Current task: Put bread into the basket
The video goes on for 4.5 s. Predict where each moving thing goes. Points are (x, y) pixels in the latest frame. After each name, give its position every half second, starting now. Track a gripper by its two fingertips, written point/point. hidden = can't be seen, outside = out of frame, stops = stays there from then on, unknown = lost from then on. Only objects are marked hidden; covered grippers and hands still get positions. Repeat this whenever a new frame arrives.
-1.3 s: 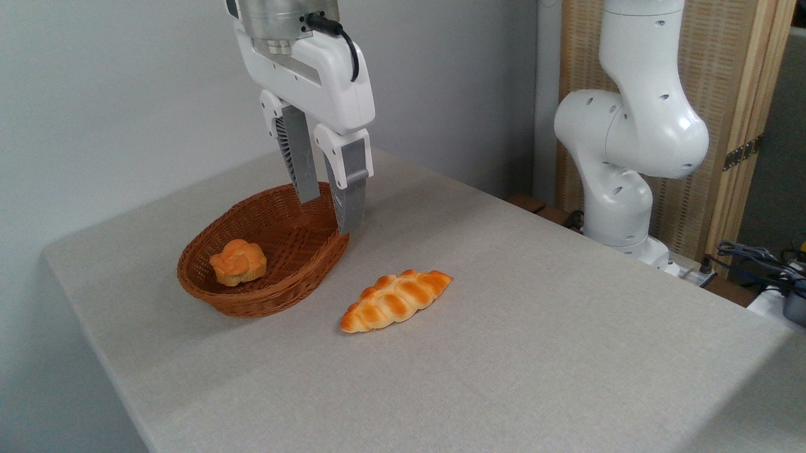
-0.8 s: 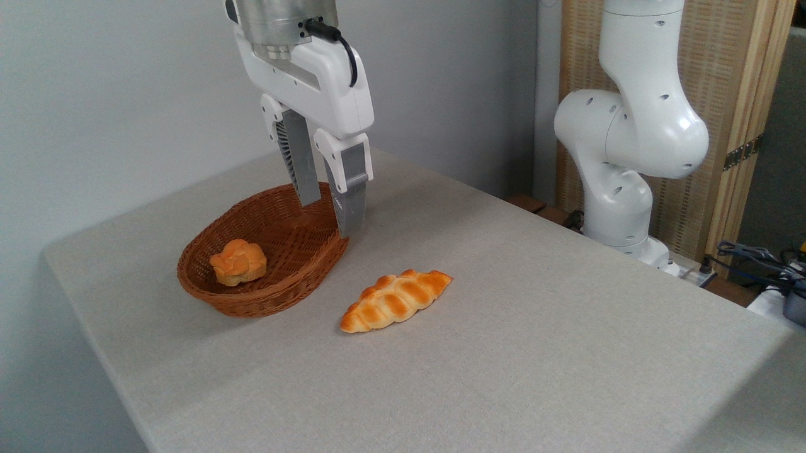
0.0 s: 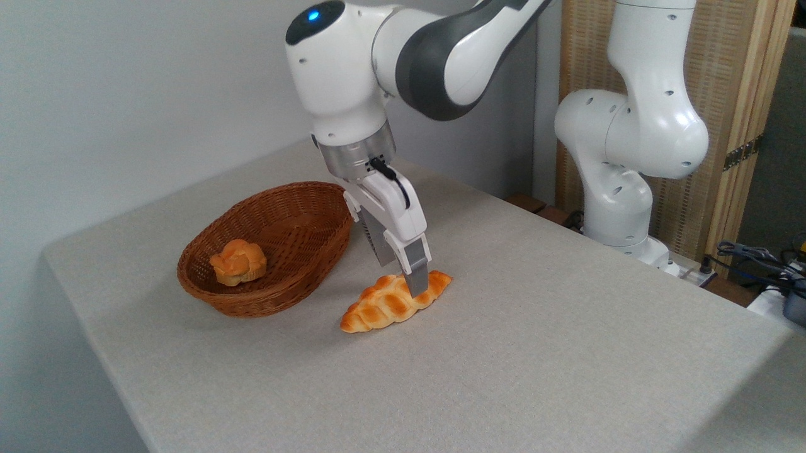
long braided bread: (395, 299) (395, 299) (395, 299) (382, 274) (346, 254) (310, 234) (288, 232) (288, 249) stops
robot gripper: (419, 293)/(388, 263) (412, 308)/(384, 279) (407, 310)/(387, 288) (390, 277)/(371, 257) (356, 257)/(336, 238) (322, 237)/(301, 219) (302, 226)/(277, 206) (302, 227)/(272, 205) (320, 229)/(285, 202) (346, 227)/(308, 197)

